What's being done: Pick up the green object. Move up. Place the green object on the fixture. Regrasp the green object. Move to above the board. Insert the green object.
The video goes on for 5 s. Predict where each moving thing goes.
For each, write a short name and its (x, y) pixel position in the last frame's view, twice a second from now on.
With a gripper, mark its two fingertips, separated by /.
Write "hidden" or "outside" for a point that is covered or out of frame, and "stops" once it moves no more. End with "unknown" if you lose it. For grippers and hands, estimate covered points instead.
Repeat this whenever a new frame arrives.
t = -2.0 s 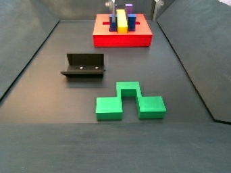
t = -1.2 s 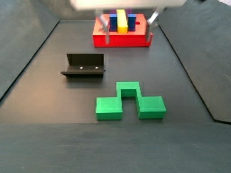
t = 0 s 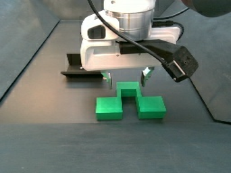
green arch-shaped block: (130, 102) (130, 102) (130, 102) (131, 102) (131, 101) (129, 100) (129, 98) (126, 90) (118, 72) (110, 54) (101, 44)
gripper: (110, 86)/(140, 84) (113, 92)/(142, 90) (112, 92)/(141, 90) (113, 92)/(141, 90) (121, 91)/(134, 91) (120, 89)/(132, 88) (118, 88)/(131, 87) (120, 77)/(134, 77) (118, 71)/(132, 70) (111, 43)/(126, 44) (94, 30)/(110, 33)

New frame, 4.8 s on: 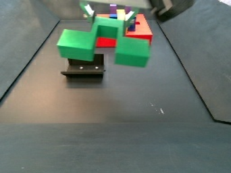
green arch-shaped block: (105, 43) (95, 45) (85, 48) (79, 51) (78, 55) (80, 58) (81, 58) stops
gripper: (100, 30)/(116, 33) (86, 29)/(102, 33) (79, 31)/(93, 34) (74, 35)/(86, 37) (74, 40)/(86, 41) (76, 44)/(88, 45) (70, 43)/(95, 45) (64, 28)/(92, 31) (61, 14)/(90, 15) (60, 10)/(88, 11) (61, 5)/(88, 6)

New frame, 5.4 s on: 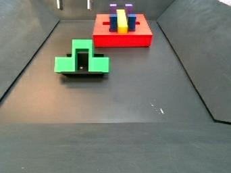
gripper: (60, 8)/(87, 9) (59, 19)/(87, 19) (68, 24)/(95, 24) (69, 30)/(96, 30) (70, 36)/(97, 35) (72, 41)/(97, 40) (70, 49)/(95, 48) (68, 52)/(93, 51) (74, 51)/(86, 50) stops

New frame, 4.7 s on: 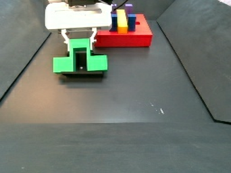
green arch-shaped block: (80, 58) (81, 57) (74, 23) hidden hidden hidden hidden hidden hidden hidden hidden
gripper: (74, 51)/(86, 50) (75, 51)/(86, 50) (66, 13)/(80, 13) outside outside outside outside outside outside outside outside

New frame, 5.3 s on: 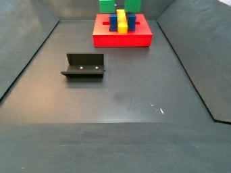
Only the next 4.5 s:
green arch-shaped block: (120, 1) (121, 4) (121, 7) (122, 10) (122, 12) (122, 14) (122, 15) (121, 18) (121, 20) (121, 22)
gripper: outside outside outside (117, 1)/(126, 0) (116, 5)/(125, 5) (116, 5)/(125, 5) (116, 8)/(124, 8) (115, 11)/(124, 10) (115, 16)/(124, 16) (116, 17)/(124, 16)

